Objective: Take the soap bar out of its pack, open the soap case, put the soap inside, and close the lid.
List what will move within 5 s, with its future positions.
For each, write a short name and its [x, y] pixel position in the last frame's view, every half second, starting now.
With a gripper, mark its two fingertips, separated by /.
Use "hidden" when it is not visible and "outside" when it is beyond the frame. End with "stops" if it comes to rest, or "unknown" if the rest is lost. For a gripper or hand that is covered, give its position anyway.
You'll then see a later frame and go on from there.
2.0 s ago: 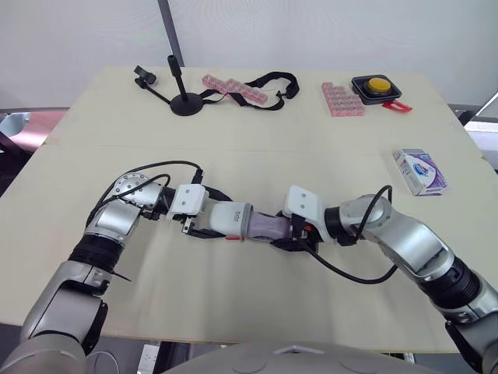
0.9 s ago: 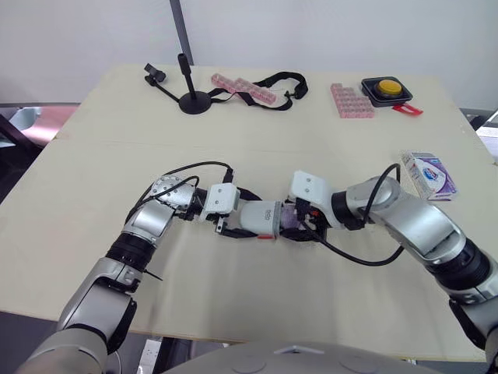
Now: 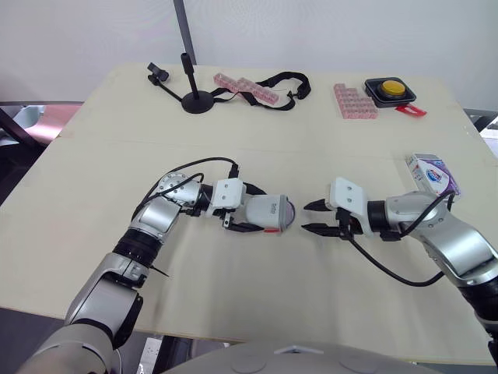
purple soap bar: [275, 213] [276, 212] [276, 210] [276, 209] [277, 208] [283, 208] [290, 214] [291, 214] [291, 216] [291, 213] [298, 212]
white soap case with red tab: [267, 212] [269, 211] [269, 209] [269, 208] [271, 207] [276, 207] [283, 214] [284, 214] [284, 215] [284, 213] [292, 214]
left gripper: [268, 196]/[265, 228] [270, 195]/[266, 227] [270, 194]/[267, 226] [270, 193]/[267, 225] [272, 192]/[269, 225] [278, 191]/[275, 224] [284, 196]/[281, 231] [285, 196]/[282, 231] [285, 197]/[282, 233] [284, 194]/[282, 231] [286, 192]/[286, 231]
right gripper: [303, 207]/[300, 226] [300, 213]/[298, 220] [300, 214]/[299, 216] [298, 209]/[297, 212] [306, 215]/[305, 219] [314, 240]/[309, 250] [293, 233]/[290, 230] [286, 228]/[282, 223] [285, 224]/[282, 220] [285, 220]/[282, 218] [293, 216]/[290, 221]

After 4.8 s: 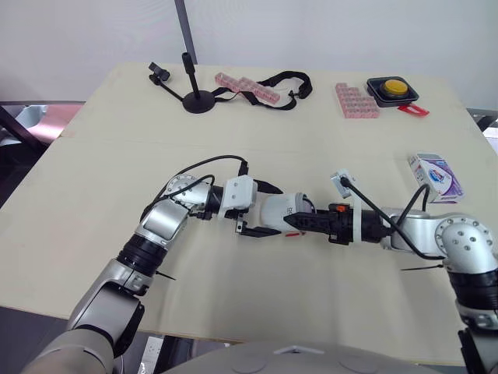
purple soap bar: [292, 212] [309, 213] [317, 215] stops
white soap case with red tab: [284, 213] [303, 215] [314, 217] stops
left gripper: [283, 192]/[282, 231] [290, 191]/[291, 229] [299, 193]/[302, 230] [306, 195]/[309, 231] [308, 199]/[310, 231] stops
right gripper: [286, 220]/[283, 218] [304, 210]/[301, 225] [315, 206]/[312, 230] [313, 206]/[310, 230] [311, 205]/[308, 229] [311, 205]/[309, 229] [312, 205]/[310, 229] [313, 205]/[311, 229] [314, 205]/[312, 229] [314, 205]/[312, 229] [317, 203]/[314, 245]

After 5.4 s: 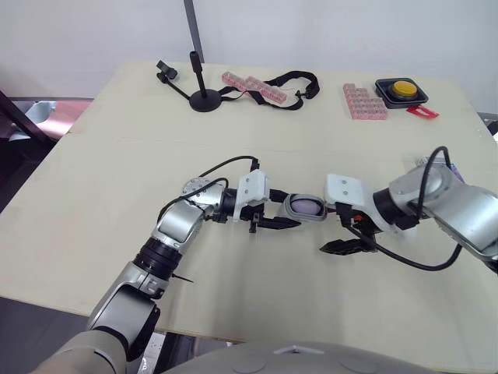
purple soap bar: [304, 211] [296, 218] [293, 222] [293, 224] [294, 226] [295, 226] [298, 228] stops
white soap case with red tab: [302, 213] [295, 220] [293, 225] [293, 226] [294, 228] [295, 229] [298, 231] stops
white soap case lid: [398, 225] hidden [387, 216] [387, 216] [383, 214] [382, 213] [389, 215] [392, 214] [393, 214] [393, 215] [379, 210]
left gripper: [299, 200]/[302, 224] [291, 207]/[295, 231] [288, 212]/[292, 237] [289, 213]/[293, 240] [289, 215]/[293, 241] [291, 216]/[295, 242] [293, 218]/[296, 244] [293, 221]/[296, 249] [293, 221]/[296, 249] [294, 221]/[297, 248] [295, 218]/[298, 244]
right gripper: [324, 206]/[320, 249] [322, 205]/[315, 241] [320, 217]/[313, 254] [367, 228]/[355, 262] [421, 223]/[406, 252] [425, 204]/[412, 232] [394, 188]/[385, 219] [389, 196]/[382, 227] [393, 200]/[386, 226] [394, 203]/[386, 224] [381, 197]/[375, 219]

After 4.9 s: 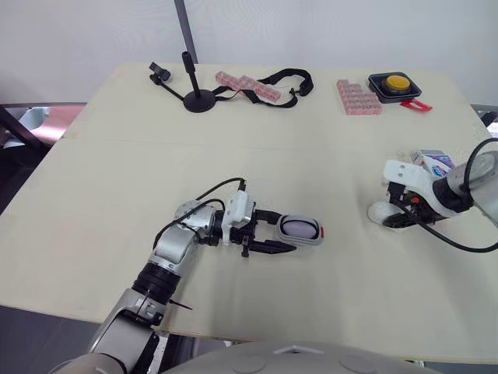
purple soap bar: [299, 232] [299, 222] [298, 218] [299, 211] hidden hidden hidden hidden hidden hidden hidden
white soap case with red tab: [299, 235] [299, 224] [298, 220] [299, 213] stops
white soap case lid: [387, 216] [348, 192] [318, 193] [307, 199] [305, 199] [303, 199] [301, 199] stops
left gripper: [294, 221]/[297, 248] [295, 209]/[299, 234] [294, 207]/[298, 231] [296, 199]/[300, 221] stops
right gripper: [390, 203]/[382, 224] [346, 178]/[346, 205] [315, 179]/[318, 207] [305, 185]/[308, 211] [304, 185]/[305, 210] [302, 185]/[302, 210] [300, 185]/[300, 210] [300, 184]/[301, 215] [313, 189]/[314, 228] [343, 206]/[344, 242] [347, 211]/[347, 232]

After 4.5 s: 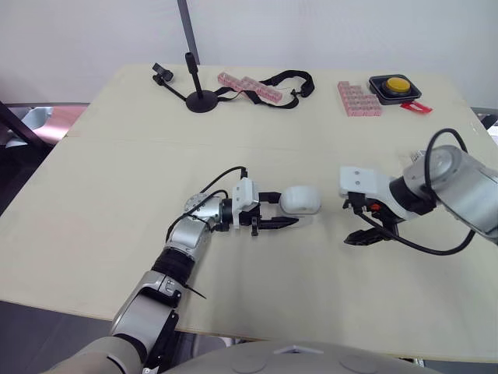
white soap case with red tab: [298, 211] [296, 211] [294, 210] [295, 214] [296, 215] [295, 215] [294, 215] [295, 215] [289, 221] [282, 228] [277, 233]
white soap case lid: [300, 199] [298, 199] [296, 199] [297, 202] [297, 203] [296, 203] [296, 203] [296, 203] [291, 203] [284, 202] [278, 205]
left gripper: [295, 198]/[299, 220] [293, 198]/[297, 220] [291, 199]/[295, 220] [292, 202]/[296, 224] [292, 203]/[296, 225] [291, 203]/[295, 225] [290, 203]/[294, 225] [291, 203]/[295, 225] [287, 213]/[291, 225] [282, 226]/[286, 226] [278, 230]/[282, 226]
right gripper: [343, 206]/[344, 242] [347, 211]/[347, 232] [352, 217]/[351, 222] [326, 189]/[325, 191] [301, 186]/[301, 188] [295, 187]/[295, 190] [294, 188]/[294, 191] [295, 183]/[295, 185] [313, 192]/[311, 209] [336, 205]/[331, 241] [340, 210]/[336, 249]

